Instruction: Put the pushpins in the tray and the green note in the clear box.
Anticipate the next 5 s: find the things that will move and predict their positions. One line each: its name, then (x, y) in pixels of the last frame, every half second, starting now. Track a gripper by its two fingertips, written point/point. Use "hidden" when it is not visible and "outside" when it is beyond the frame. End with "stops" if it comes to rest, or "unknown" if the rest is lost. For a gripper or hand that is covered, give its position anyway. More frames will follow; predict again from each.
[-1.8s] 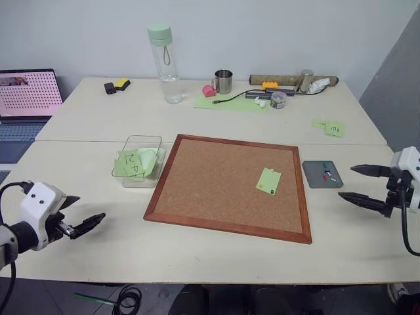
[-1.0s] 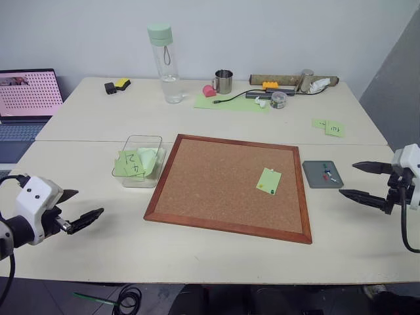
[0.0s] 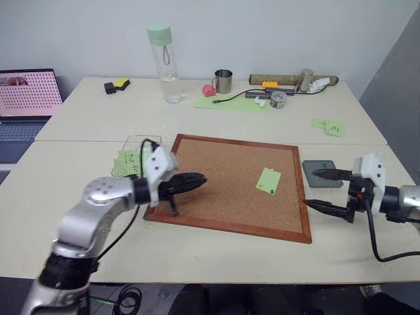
white pushpin: (272, 170) (272, 170) (272, 170) (272, 170) (270, 158) hidden hidden hidden hidden hidden hidden
left gripper: (204, 175)/(207, 180) (227, 186)/(229, 188) stops
right gripper: (312, 173)/(302, 201) (282, 159)/(270, 181) (278, 161)/(268, 174) (272, 169)/(270, 172) (270, 157)/(269, 159) (309, 167)/(307, 169) (322, 165)/(312, 176) (287, 178)/(279, 194) (274, 185)/(269, 193) (270, 188)/(269, 192) (272, 177)/(271, 180)

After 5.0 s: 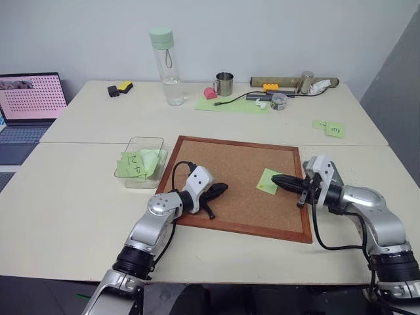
green note: (268, 181) (269, 182) (269, 182) (269, 182) (269, 182) (270, 182) (268, 170) (263, 163) (254, 166) (251, 168) (248, 171)
left gripper: (226, 184)/(228, 187) (227, 185)/(229, 187) (227, 186)/(229, 188) (227, 186)/(229, 188) (227, 186)/(229, 188) (228, 186)/(230, 188) (223, 177)/(228, 180) (228, 162)/(235, 163) (251, 167)/(257, 169) (251, 164)/(255, 165) (245, 164)/(250, 164)
right gripper: (272, 177)/(271, 180) (309, 171)/(304, 175) (306, 169)/(296, 179) (275, 173)/(265, 186) (260, 180)/(255, 187) (260, 183)/(258, 186) (257, 177)/(256, 181) (251, 176)/(250, 179) (244, 182)/(243, 186) (241, 184)/(241, 188) (247, 175)/(246, 178)

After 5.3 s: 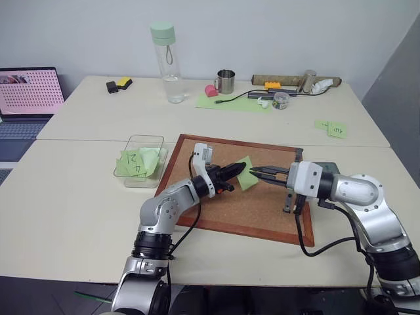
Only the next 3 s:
green note: (245, 173) (241, 167) (239, 167) (210, 154) (134, 137) (136, 155) (136, 161)
left gripper: (242, 163)/(246, 164) (237, 157)/(241, 158) (235, 156)/(238, 158) (205, 144)/(209, 145) (127, 126)/(131, 126) (127, 128)/(136, 130) (123, 122)/(147, 128)
right gripper: (250, 169)/(249, 172) (292, 164)/(289, 167) (321, 163)/(312, 169) (311, 148)/(297, 165) (272, 140)/(267, 168) (266, 146)/(262, 174) (267, 147)/(262, 175)

